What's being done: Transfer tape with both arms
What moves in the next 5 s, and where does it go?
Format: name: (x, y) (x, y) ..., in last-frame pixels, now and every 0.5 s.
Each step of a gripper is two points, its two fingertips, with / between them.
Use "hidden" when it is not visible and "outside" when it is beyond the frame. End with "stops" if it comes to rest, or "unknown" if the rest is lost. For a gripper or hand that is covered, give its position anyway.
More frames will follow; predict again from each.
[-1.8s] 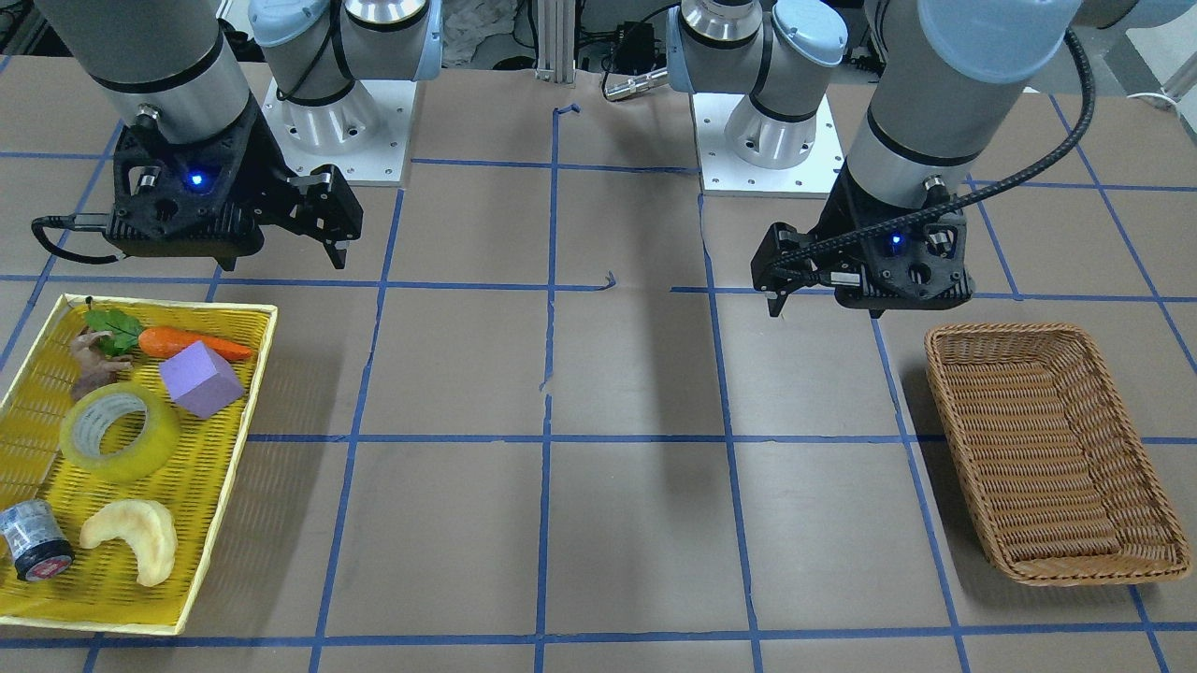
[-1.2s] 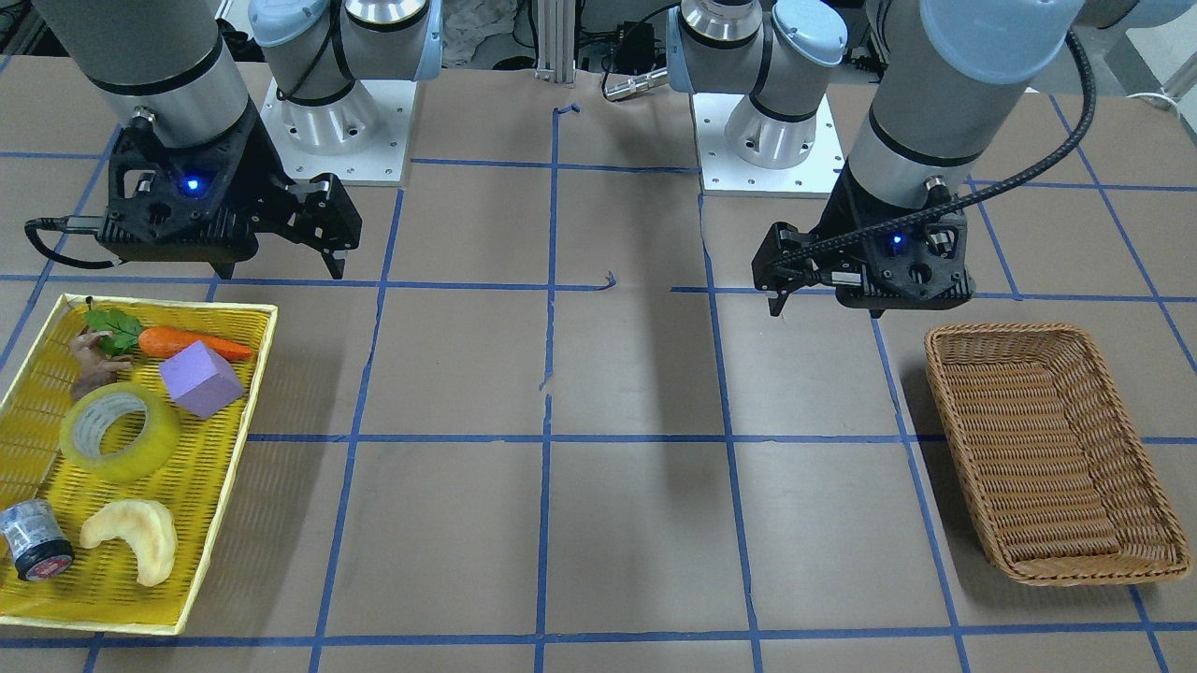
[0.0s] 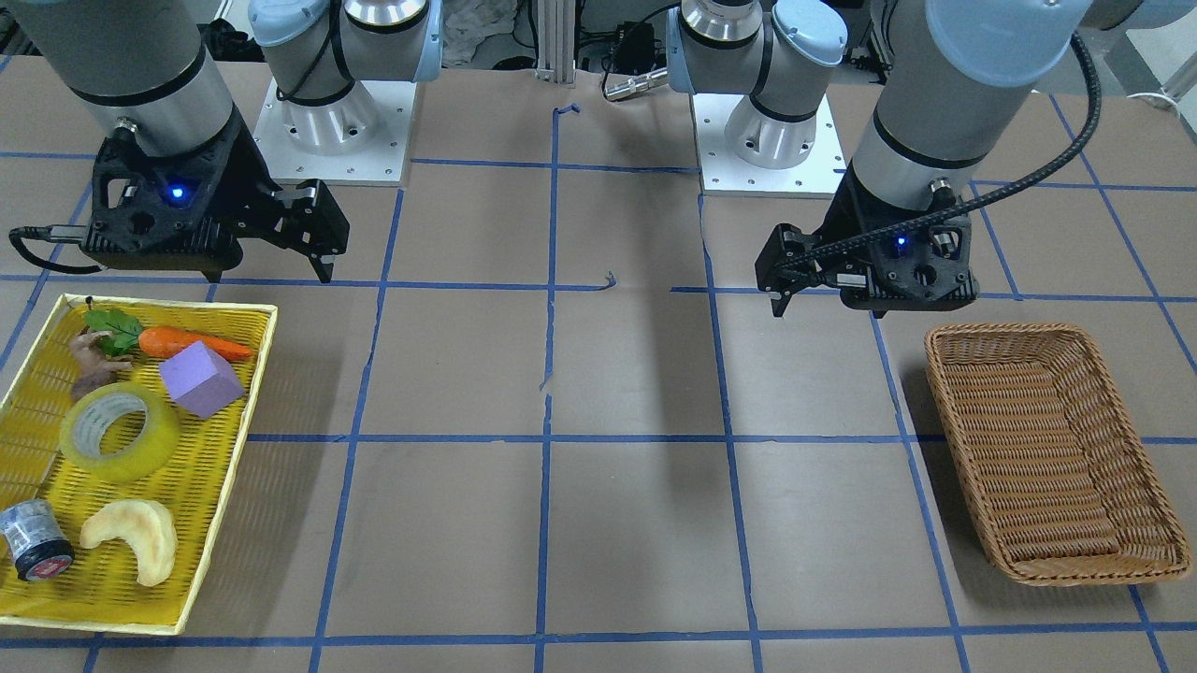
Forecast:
robot's right gripper: (326, 276)/(226, 275) (319, 274)/(218, 273) (279, 301)/(176, 299) (250, 338)/(144, 341) (162, 344)/(55, 354) (94, 399)/outside (105, 427)/(23, 460) (108, 437)/(52, 461) (97, 447)/(74, 457) (64, 448)/(45, 455) (80, 464)/(58, 471)

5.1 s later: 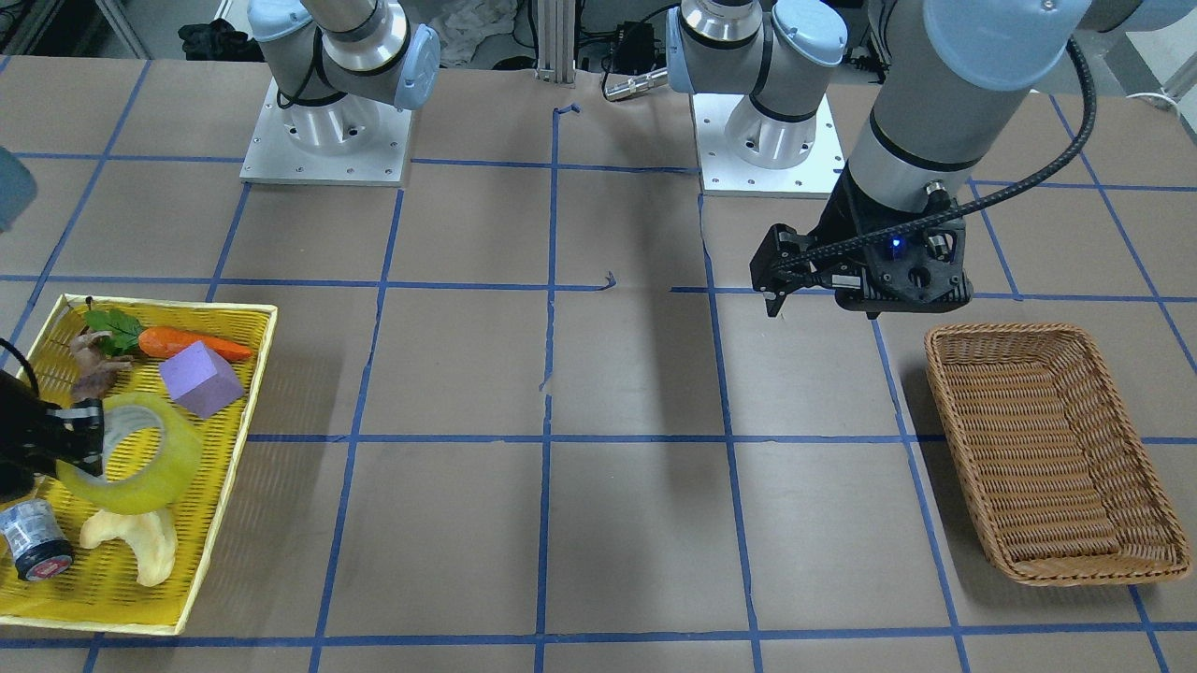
yellow tape roll: (131, 452) (307, 446) (484, 439) (530, 481) (534, 500) (533, 501) (533, 501) (533, 501) (533, 501) (533, 501) (548, 497)
robot's left gripper: (863, 311)/(774, 310) (863, 311)/(774, 310) (865, 311)/(776, 310) (865, 312)/(776, 311) (865, 312)/(776, 311) (866, 312)/(777, 311) (853, 322)/(764, 321) (758, 376)/(670, 370) (654, 448)/(572, 442) (629, 505)/(554, 500) (612, 515)/(543, 510)
robot's right gripper: (104, 467)/(83, 474) (332, 465)/(312, 468) (474, 437)/(457, 438) (497, 488)/(480, 489) (502, 498)/(486, 499) (516, 494)/(471, 496) (501, 425)/(416, 430) (378, 285)/(282, 287) (353, 244)/(255, 250) stops

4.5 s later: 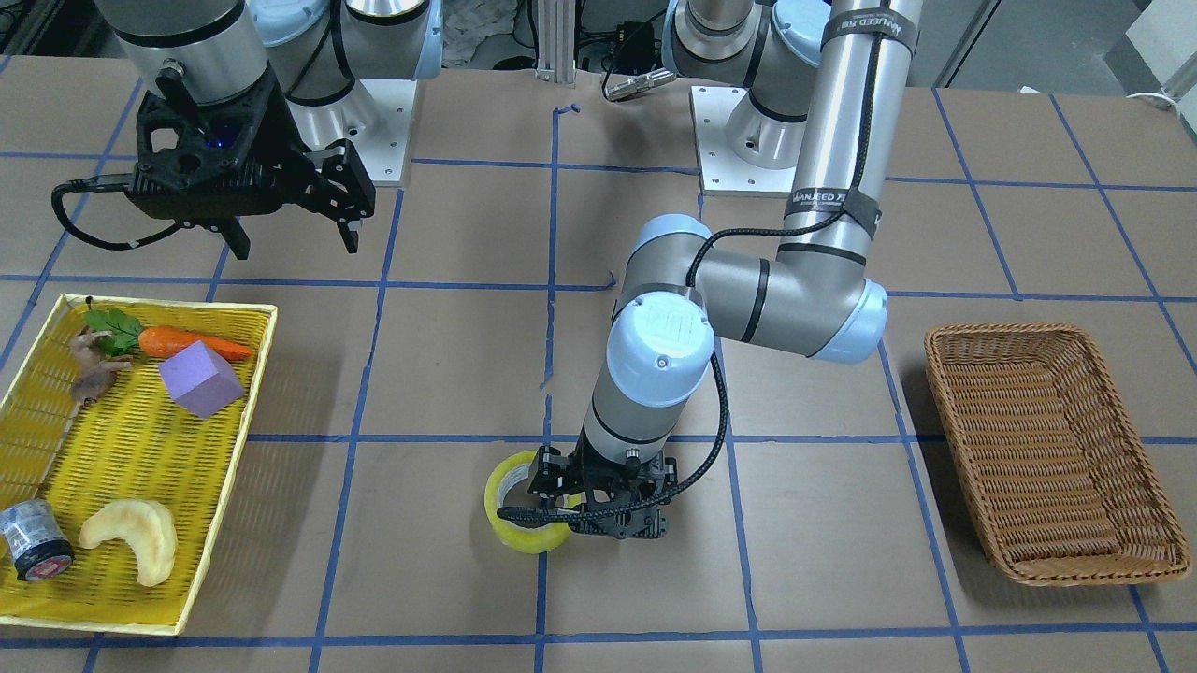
yellow tape roll: (533, 501) (549, 497) (564, 494) (580, 490) (730, 469) (883, 448) (1035, 427) (1035, 433) stops
robot's left gripper: (628, 506)/(554, 501) (612, 515)/(542, 510) (594, 505)/(557, 500) (621, 499)/(605, 495) (821, 503)/(803, 500) (1015, 476)/(996, 473) (1086, 437)/(1069, 434) (1080, 442)/(1062, 440) (1136, 462)/(1067, 454) (1087, 453)/(1005, 445) (973, 395)/(882, 391)

